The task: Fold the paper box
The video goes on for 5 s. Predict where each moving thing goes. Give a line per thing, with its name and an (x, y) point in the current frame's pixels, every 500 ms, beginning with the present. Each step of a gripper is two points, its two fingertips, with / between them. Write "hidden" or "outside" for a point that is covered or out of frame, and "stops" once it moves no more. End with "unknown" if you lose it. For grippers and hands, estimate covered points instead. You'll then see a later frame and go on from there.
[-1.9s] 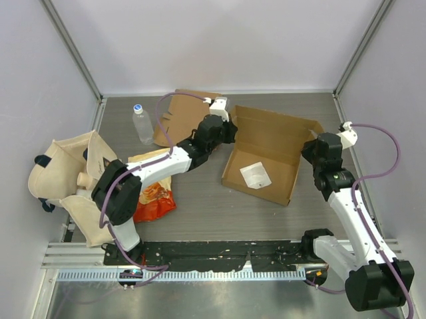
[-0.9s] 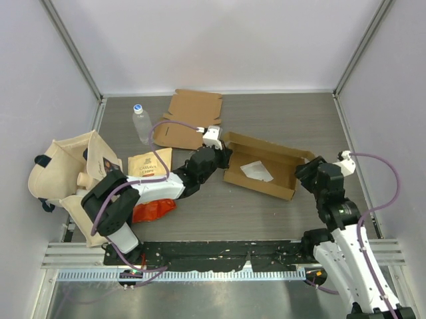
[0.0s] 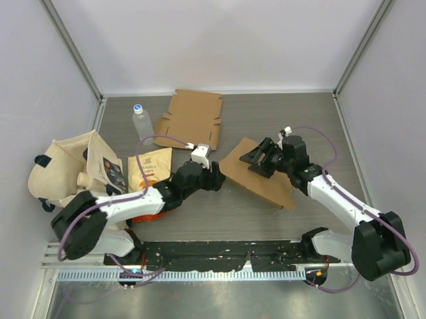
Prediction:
robot's left gripper: (212, 174)/(225, 177) (227, 162)/(236, 164) (238, 169)/(248, 170) (219, 154)/(232, 153) (223, 167)/(232, 167) (222, 168)/(229, 168) (215, 164)/(228, 163) (219, 165)/(232, 162) stops
robot's right gripper: (242, 158)/(250, 166) (241, 164)/(250, 169) (282, 169)/(298, 180) (278, 188)/(293, 199) (280, 186)/(290, 195) (285, 185)/(295, 192) (294, 177)/(298, 181) (300, 185)/(301, 186) (300, 170)/(309, 181) (294, 174)/(297, 179) (295, 173)/(296, 175)

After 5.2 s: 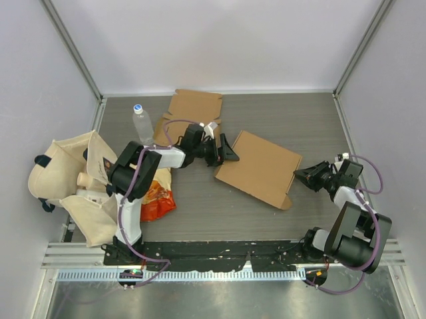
brown cardboard box: (258, 169) (258, 169) (252, 174) (237, 202) (229, 200) (224, 194) (229, 195) stops
robot's left gripper: (227, 164)/(239, 159) (232, 166)/(239, 160) (221, 172)/(229, 162) (202, 202)/(211, 188) (193, 201)/(200, 186) (193, 194)/(201, 181) (179, 191)/(194, 170) (159, 170)/(175, 160) (178, 179)/(193, 181) (179, 179)/(190, 182) (180, 179)/(189, 181)
robot's right gripper: (296, 173)/(297, 175) (293, 163)/(303, 172) (233, 179)/(249, 164) (222, 192)/(237, 171) (217, 207)/(227, 183) (216, 202)/(227, 178) (221, 194)/(233, 173) (224, 190)/(240, 170) (256, 186)/(278, 176) (265, 196)/(277, 192) (272, 191)/(282, 188)

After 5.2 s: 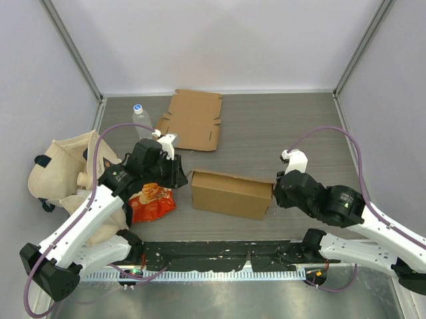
brown cardboard box: (232, 195) (232, 193) (230, 182) (229, 184) (228, 187) (229, 188) (230, 188) (232, 188) (233, 188) (233, 188) (232, 185)
robot's left gripper: (182, 180)/(188, 181) (181, 174)/(192, 177) (189, 172)/(189, 172) (190, 173)/(190, 173) (189, 175)/(189, 175) (190, 175)/(190, 175) stops
robot's right gripper: (274, 192)/(278, 191) (275, 189)/(276, 189) (273, 188)/(274, 188) (272, 189)/(273, 189) (270, 188)/(271, 188) (270, 187)/(271, 187) (270, 184)/(271, 184) (271, 184)/(271, 184) (274, 185)/(274, 185) (275, 185)/(275, 185) (272, 190)/(273, 190)

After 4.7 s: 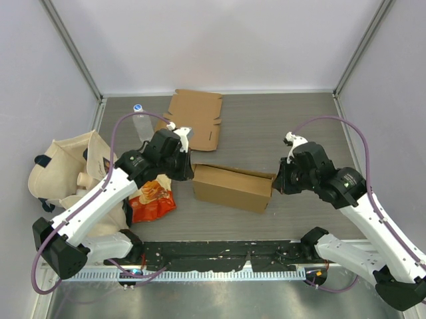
brown cardboard box: (233, 188) (231, 183) (231, 182) (230, 182) (229, 180) (230, 180) (230, 179) (230, 179) (229, 179) (228, 178) (227, 176)
robot's left gripper: (193, 175)/(193, 175) (192, 176)/(192, 176) (192, 176)/(192, 176) (192, 176)/(192, 176) (190, 177)/(191, 177) (192, 176)/(193, 176) (185, 181)/(197, 182) (178, 169)/(191, 159) (189, 175)/(194, 168) (186, 182)/(193, 174) (188, 181)/(193, 177)
robot's right gripper: (274, 186)/(274, 185) (264, 194)/(278, 194) (268, 164)/(291, 171) (270, 162)/(280, 168) (267, 159)/(280, 167) (267, 154)/(283, 163) (263, 169)/(272, 174) (261, 167)/(272, 173) (262, 165)/(272, 171) (265, 169)/(272, 173) (266, 170)/(270, 173)

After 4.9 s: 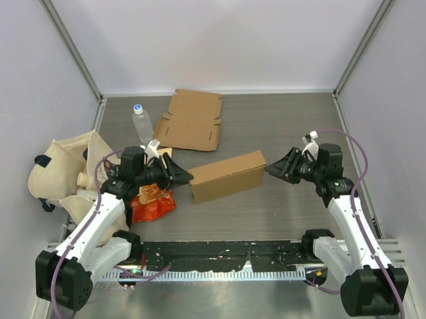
brown cardboard box: (227, 176) (228, 176) (228, 190) (229, 207) (228, 218) (233, 209) (263, 164) (285, 120) stops
robot's left gripper: (188, 181)/(192, 177) (188, 181)/(193, 176) (189, 181)/(193, 178) (180, 203)/(190, 195) (173, 209)/(190, 196) (194, 209)/(208, 202) (245, 149)/(257, 141) (254, 118)/(262, 109) (234, 109)/(250, 101) (159, 140)/(182, 134) (169, 170)/(188, 159)
robot's right gripper: (266, 169)/(270, 172) (263, 152)/(272, 156) (267, 162)/(268, 163) (283, 170)/(294, 179) (260, 201)/(274, 210) (257, 201)/(265, 207) (298, 145)/(308, 155) (303, 108)/(313, 116) (321, 80)/(342, 90) (215, 135)/(231, 139) (217, 135)/(219, 136)

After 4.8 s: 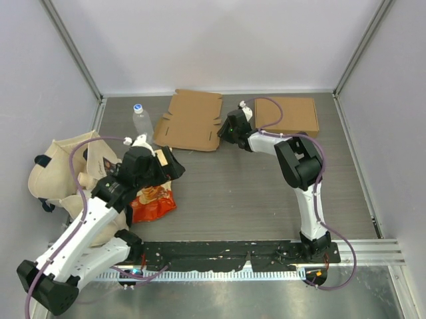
flat unfolded cardboard blank: (190, 121) (195, 118) (205, 116) (208, 128) (210, 143) (211, 163) (221, 177) (227, 183) (231, 178) (232, 174) (233, 172)
robot's left gripper: (162, 176)/(183, 168) (181, 164)/(195, 147) (194, 145)/(202, 127) (204, 139)/(206, 136) (199, 127)/(199, 127) (186, 168)/(186, 169) (198, 174)/(198, 174) (203, 178)/(203, 178) (187, 163)/(200, 174) (154, 153)/(176, 150) (187, 149)/(201, 149)
robot's right gripper: (218, 133)/(223, 136) (220, 134)/(221, 134) (233, 121)/(233, 122) (236, 131)/(239, 135) (250, 107)/(270, 100) (218, 138)/(227, 117) (220, 150)/(228, 134) (227, 155)/(231, 139) (234, 147)/(235, 147) (261, 137)/(262, 136) (260, 149)/(260, 149)

